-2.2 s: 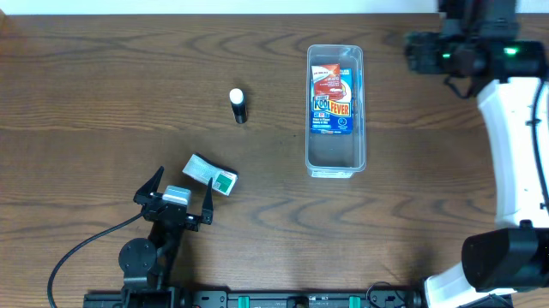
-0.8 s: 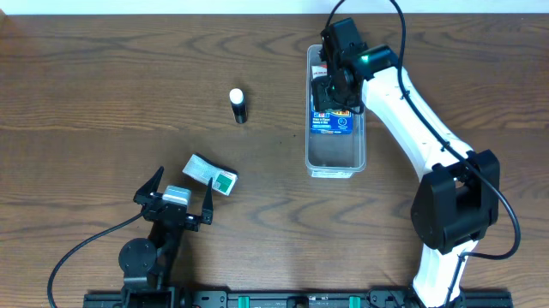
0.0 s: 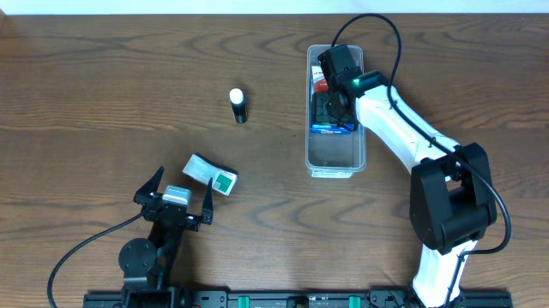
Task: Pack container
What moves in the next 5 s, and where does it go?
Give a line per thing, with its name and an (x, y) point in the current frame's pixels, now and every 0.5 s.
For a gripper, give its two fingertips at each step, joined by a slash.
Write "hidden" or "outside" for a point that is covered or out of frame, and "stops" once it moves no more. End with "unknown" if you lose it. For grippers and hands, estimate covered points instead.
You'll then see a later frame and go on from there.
robot's left gripper: (164, 169)/(209, 180) (164, 169)/(209, 180) (164, 169)/(209, 180) (164, 169)/(209, 180) (164, 169)/(209, 180) (164, 169)/(209, 180) (164, 169)/(209, 180) (176, 169)/(220, 184) (175, 175)/(219, 187) (185, 182)/(222, 178) (176, 197)/(212, 172)
robot's right gripper: (316, 112)/(341, 113) (315, 108)/(342, 109) (313, 102)/(341, 103) (404, 57)/(451, 69) (449, 92)/(494, 110) (455, 100)/(500, 120) stops

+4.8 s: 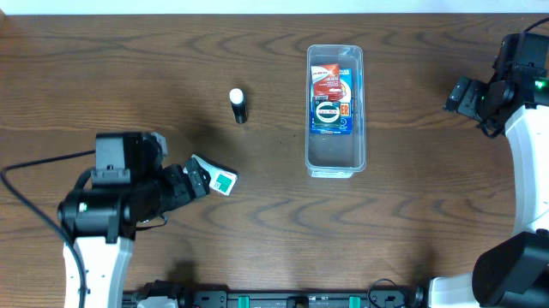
robot's left gripper: (168, 197)/(208, 178) (166, 214)/(194, 177) (175, 190)/(205, 155) (180, 189)/(206, 155) (185, 184)/(209, 150) (192, 195)/(216, 165) (198, 196)/(220, 165) (198, 196)/(220, 165) (201, 191)/(215, 173) (204, 187)/(213, 176) (198, 183)/(210, 169)

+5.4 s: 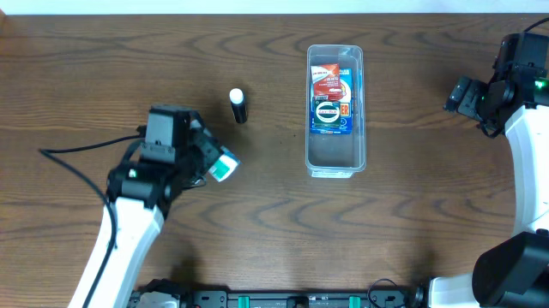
white and green medicine box: (214, 158) (277, 150) (327, 143) stops
robot's left gripper: (206, 156)/(219, 142) (286, 134)/(301, 126) (316, 125)/(337, 123) (312, 123)/(334, 124) (309, 124)/(333, 126) (306, 107)/(332, 109) (286, 101)/(329, 103) (203, 125)/(245, 114) (199, 98)/(244, 90) (211, 91)/(252, 86) (210, 96)/(250, 92)

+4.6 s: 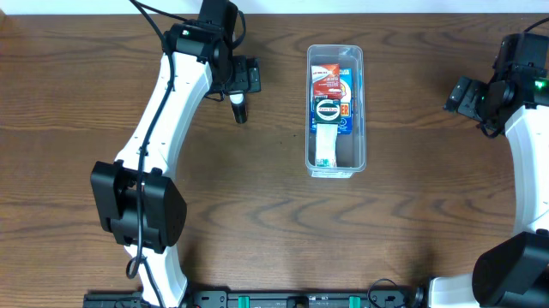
dark bottle with white cap: (238, 106) (238, 106) (238, 106) (238, 106) (238, 106) (236, 107) (235, 108) (234, 108) (229, 91) hidden (339, 138)
robot's left gripper: (210, 90)/(251, 85) (211, 96)/(250, 93) (214, 103)/(252, 99) (214, 104)/(251, 98) (219, 104)/(245, 99) (224, 103)/(241, 100) (227, 103)/(238, 101) (227, 104)/(237, 102) (222, 86)/(233, 84) (284, 100)/(297, 101) (331, 118)/(344, 118)

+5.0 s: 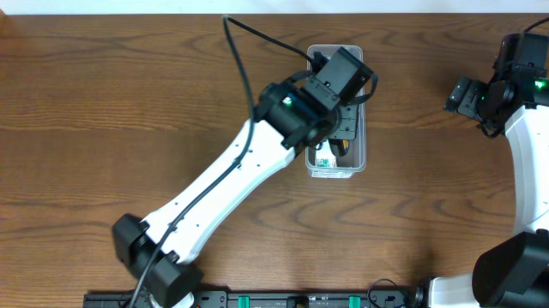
dark bottle with white cap: (339, 138) (347, 139) (347, 137) (343, 140) (348, 142) (352, 144) stops
robot's left gripper: (331, 118)/(344, 118) (342, 121)/(354, 121) (340, 119)/(352, 119) (338, 124)/(349, 124) (336, 124)/(352, 124) (328, 120)/(366, 121) (265, 94)/(319, 96) (174, 166)/(234, 170) (157, 207)/(215, 208) (178, 177)/(233, 193) (179, 168)/(226, 183)

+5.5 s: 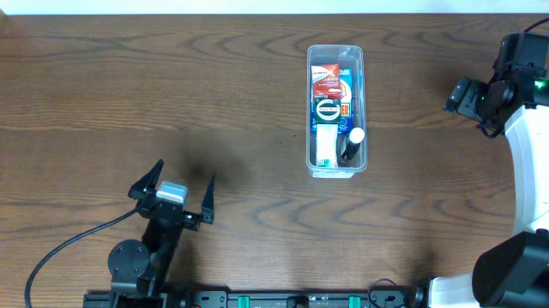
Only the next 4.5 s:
robot's right gripper: (456, 101)/(501, 121) (456, 101)/(501, 121) (456, 101)/(501, 121) (456, 101)/(501, 121) (456, 101)/(501, 121) (456, 101)/(501, 121) (456, 130)/(510, 150) (457, 155)/(510, 174) (418, 158)/(465, 159) (401, 170)/(445, 170)

